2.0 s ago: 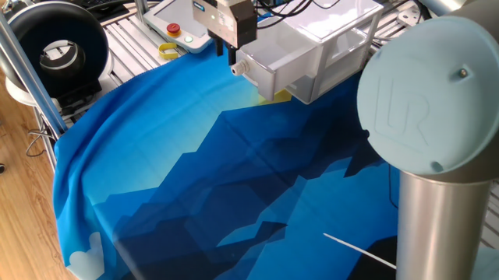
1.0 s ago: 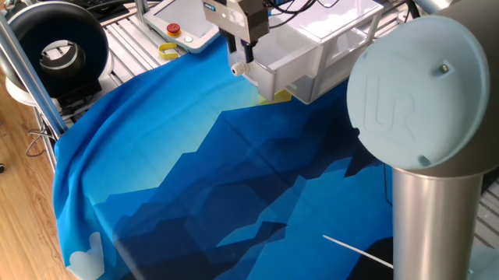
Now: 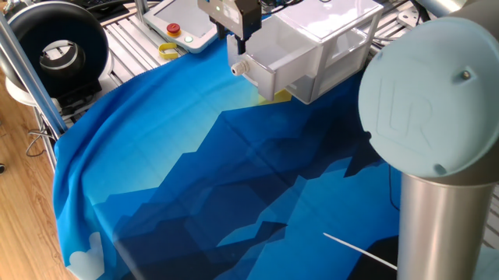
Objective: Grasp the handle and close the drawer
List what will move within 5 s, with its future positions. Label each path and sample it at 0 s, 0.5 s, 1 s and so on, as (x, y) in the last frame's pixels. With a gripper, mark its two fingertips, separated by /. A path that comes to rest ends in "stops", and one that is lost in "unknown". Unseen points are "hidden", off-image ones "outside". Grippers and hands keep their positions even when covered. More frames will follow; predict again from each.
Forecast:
gripper: (236, 51)/(221, 40) (234, 58)/(221, 49) (239, 70)/(220, 56) (244, 73)/(225, 60) (245, 71)/(232, 63) (248, 71)/(235, 63) (250, 71)/(237, 62) (253, 75)/(233, 62) (251, 79)/(232, 66) (248, 80)/(235, 71) (245, 78)/(239, 73)

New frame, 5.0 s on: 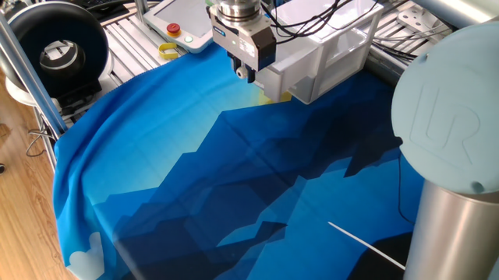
translucent drawer with white knob: (281, 55) (283, 55) (285, 53) (291, 50) (296, 47) (305, 43) (312, 40) (322, 35) stops
gripper: (246, 79)/(238, 73) (248, 75)/(242, 70) (247, 70)/(245, 69) (252, 67)/(250, 66) (260, 63)/(258, 62) (268, 60)/(266, 59) (277, 57)/(275, 55) (288, 51)/(285, 50) (294, 49)/(291, 48) stops

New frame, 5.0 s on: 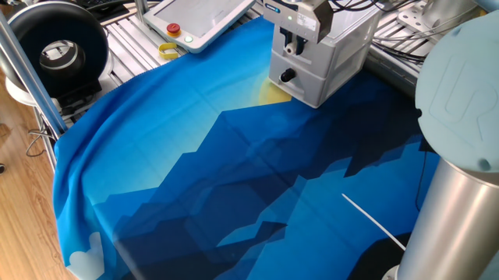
translucent drawer with white knob: (324, 33) (323, 32) (321, 30) (319, 28) (318, 27) (316, 26) (314, 27) (313, 27) (314, 27) stops
white plastic drawer cabinet: (326, 48) (323, 47) (321, 46) (319, 45) (318, 43) stops
gripper: (292, 49)/(289, 48) (291, 49)/(288, 48) (287, 47)/(285, 45) (288, 41)/(285, 40) (285, 37)/(283, 36) (282, 39)/(280, 38) (279, 40)/(277, 39) (278, 42)/(275, 40) (279, 40)/(277, 39) (284, 37)/(281, 36) (284, 37)/(282, 36)

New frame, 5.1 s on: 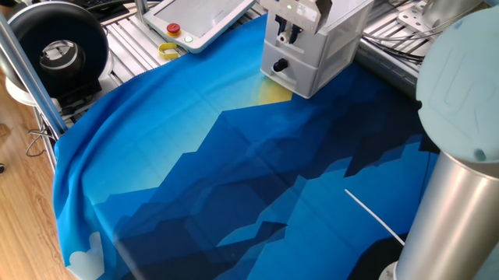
gripper: (289, 40)/(276, 33) (286, 40)/(262, 28) (276, 39)/(252, 27) (248, 35)/(233, 26) (218, 27)/(214, 24) (208, 22)/(207, 19) (206, 17)/(204, 15) (209, 18)/(207, 16) (214, 22)/(213, 20) (217, 26)/(216, 24) (225, 24)/(224, 23)

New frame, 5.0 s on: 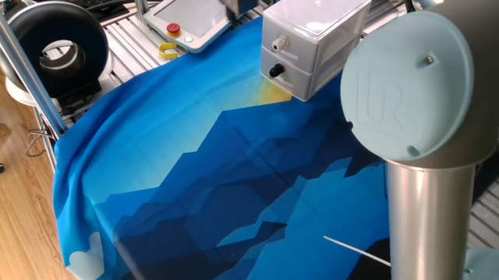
gripper: (230, 21)/(228, 19) outside outside outside outside outside (244, 6)/(242, 5) (242, 15)/(240, 14) (237, 17)/(236, 15) (241, 15)/(240, 13) (244, 12)/(243, 10)

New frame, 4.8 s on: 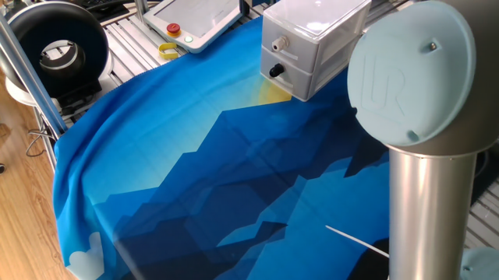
gripper: (242, 13)/(241, 11) (245, 11)/(244, 9) (244, 9)/(243, 8) (243, 10)/(242, 8) (243, 10)/(242, 8) (245, 10)/(243, 8) (244, 15)/(243, 13) (244, 24)/(243, 22) (243, 28)/(241, 26) (233, 31)/(232, 29) (221, 26)/(220, 24)

